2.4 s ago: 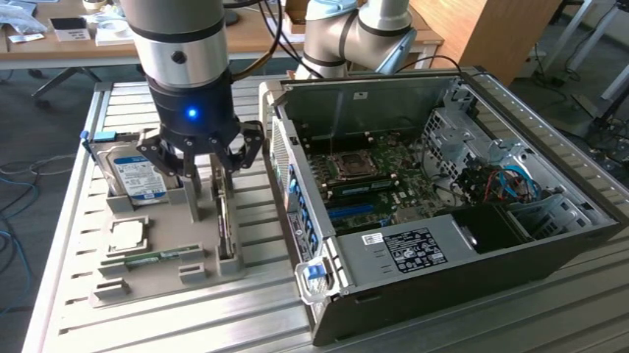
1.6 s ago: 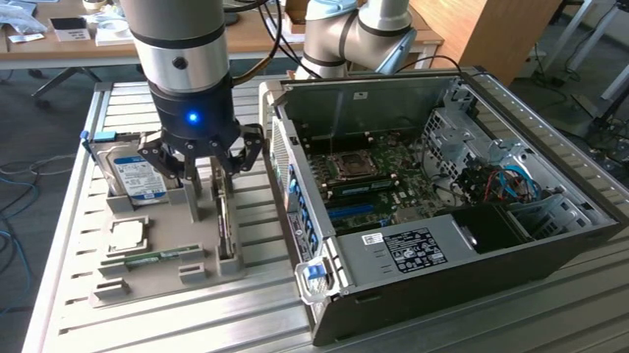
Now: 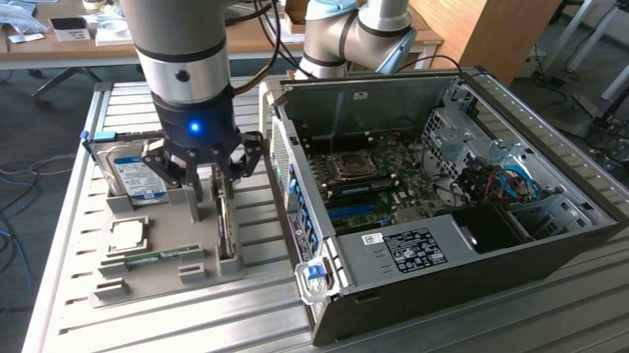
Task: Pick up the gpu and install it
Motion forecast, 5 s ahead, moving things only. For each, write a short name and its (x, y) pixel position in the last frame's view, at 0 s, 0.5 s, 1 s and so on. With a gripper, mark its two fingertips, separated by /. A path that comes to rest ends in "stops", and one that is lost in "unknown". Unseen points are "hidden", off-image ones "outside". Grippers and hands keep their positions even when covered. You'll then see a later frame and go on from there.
two-finger gripper: (200, 202)/(231, 198) (200, 203)/(231, 199) (200, 203)/(231, 199) (201, 204)/(231, 201) (201, 207)/(231, 203) (201, 209)/(232, 205) (201, 210)/(232, 206) (201, 210)/(232, 206) (202, 211)/(232, 207) stops

